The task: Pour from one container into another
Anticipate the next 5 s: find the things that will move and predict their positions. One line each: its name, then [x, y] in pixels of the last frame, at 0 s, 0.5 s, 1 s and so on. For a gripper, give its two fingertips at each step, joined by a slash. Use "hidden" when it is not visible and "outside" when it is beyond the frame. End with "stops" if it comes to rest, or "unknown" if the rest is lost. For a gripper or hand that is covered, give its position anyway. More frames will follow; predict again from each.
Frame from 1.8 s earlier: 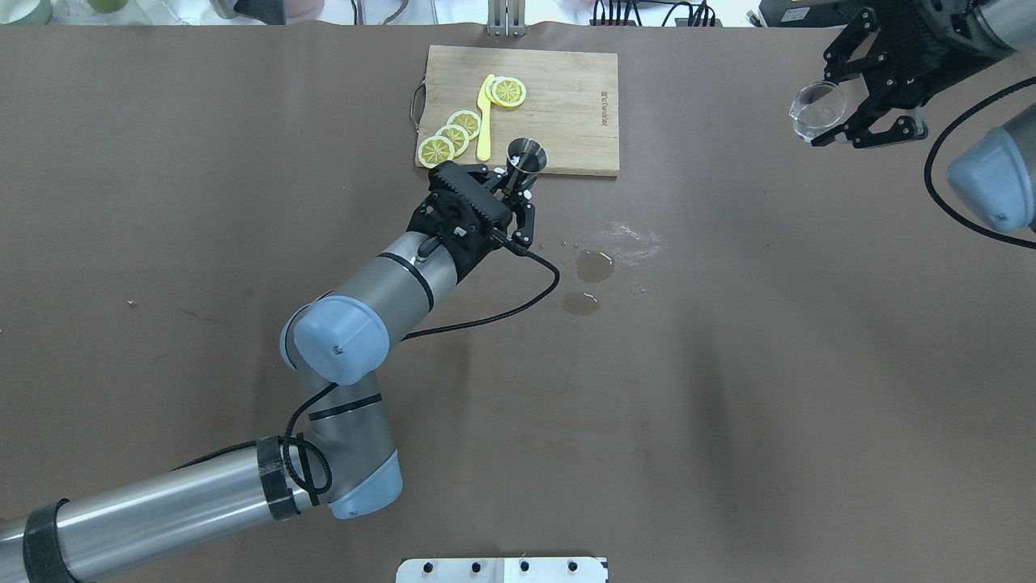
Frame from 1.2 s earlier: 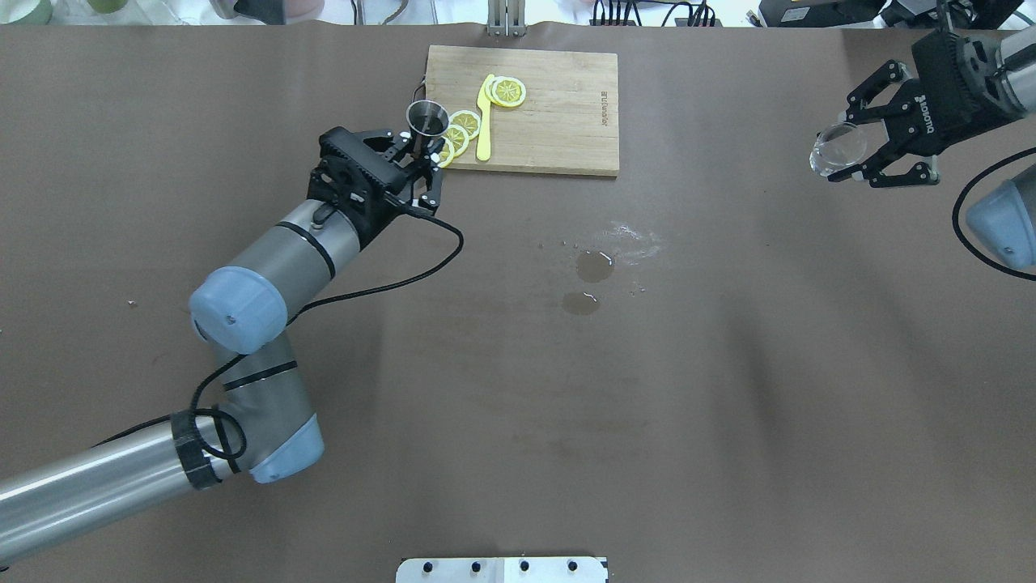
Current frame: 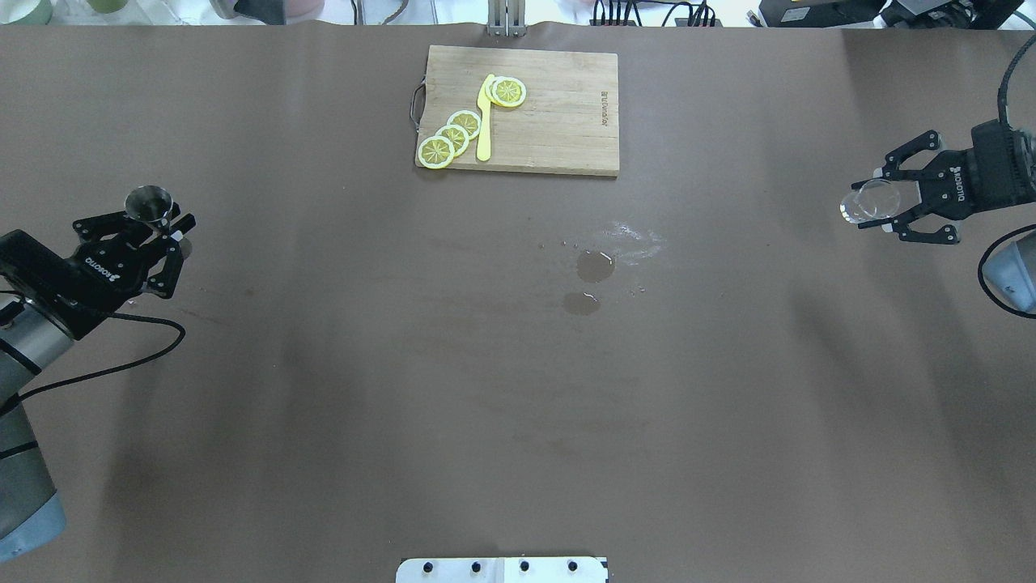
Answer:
steel jigger: [163, 222] [130, 248] [124, 268] [121, 288] [116, 301] [107, 302] [107, 270] [109, 241] [113, 231] [118, 230] [122, 235]
small clear glass: [871, 202] [852, 213] [836, 225] [820, 237] [809, 250] [805, 262] [802, 269] [800, 273] [797, 265] stops
robot's left gripper: [179, 208]/[191, 217] [142, 231]/[156, 237] [143, 269]/[158, 272] [135, 282]/[150, 283] [126, 288]/[141, 287] [111, 287]/[126, 286] [104, 256]/[119, 254] [108, 229]/[123, 226] [112, 217]/[126, 214] [115, 217]/[129, 214] [106, 222]/[141, 213]
robot's right gripper: [851, 225]/[846, 191] [836, 232]/[831, 201] [813, 236]/[809, 205] [802, 246]/[799, 216] [791, 266]/[787, 236] [788, 278]/[784, 248] [786, 286]/[781, 256] [784, 289]/[779, 259] [790, 299]/[782, 248] stops

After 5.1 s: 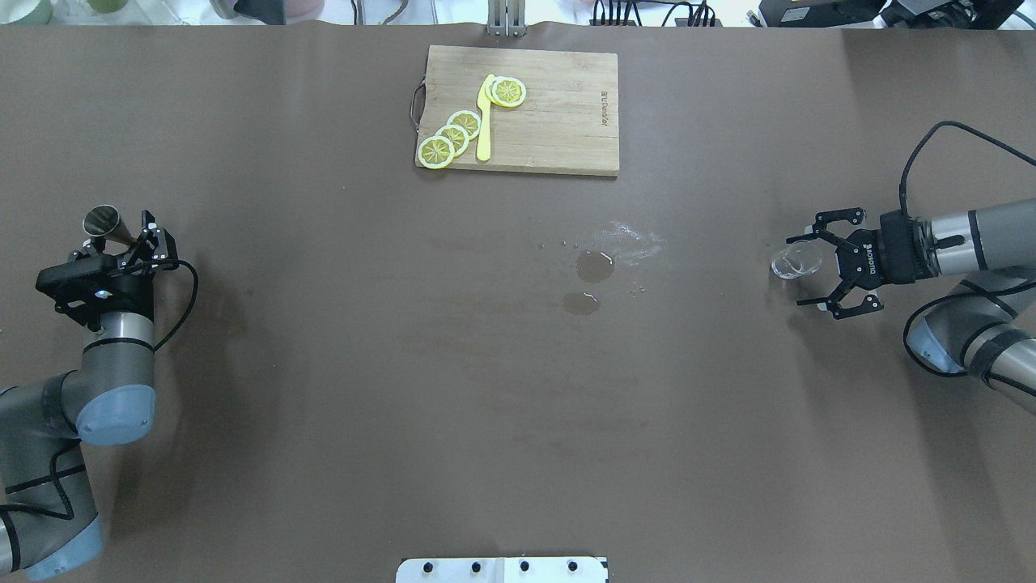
robot's left gripper: [102, 224]/[146, 214] [99, 232]/[160, 217] [106, 277]/[169, 267] [106, 296]/[172, 292] [130, 264]/[193, 276] [82, 208]/[139, 230] outside/[51, 206] outside outside outside outside
robot's right gripper: [790, 299]/[782, 243] [788, 290]/[781, 235] [787, 274]/[783, 218] [782, 266]/[781, 210] [780, 258]/[780, 203] [821, 186]/[829, 131] [852, 102]/[882, 59] [896, 74]/[945, 49] [940, 83]/[1002, 85] [978, 137]/outside outside

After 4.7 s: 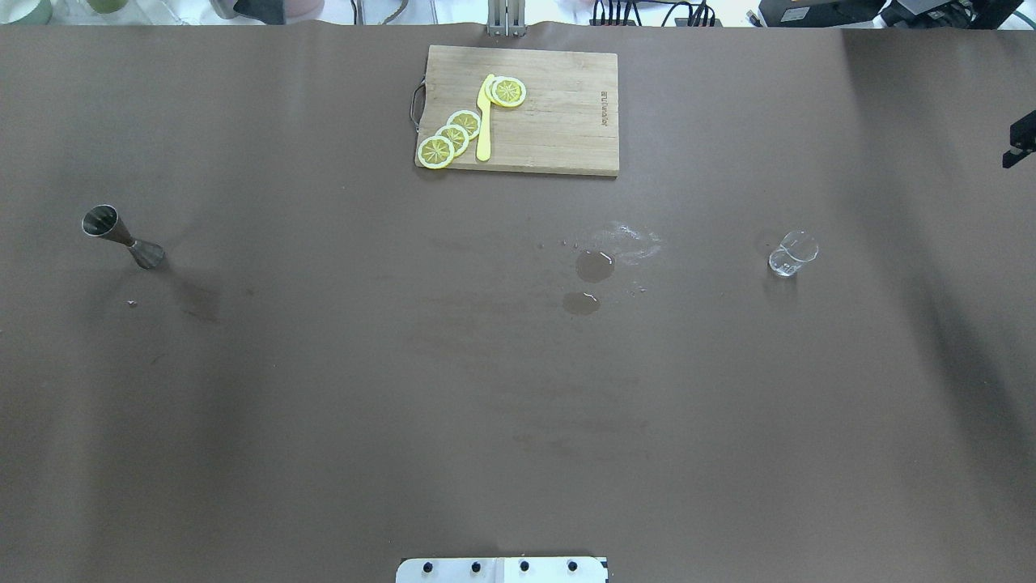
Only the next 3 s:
robot's right gripper: [1000, 166]/outside outside outside outside stops

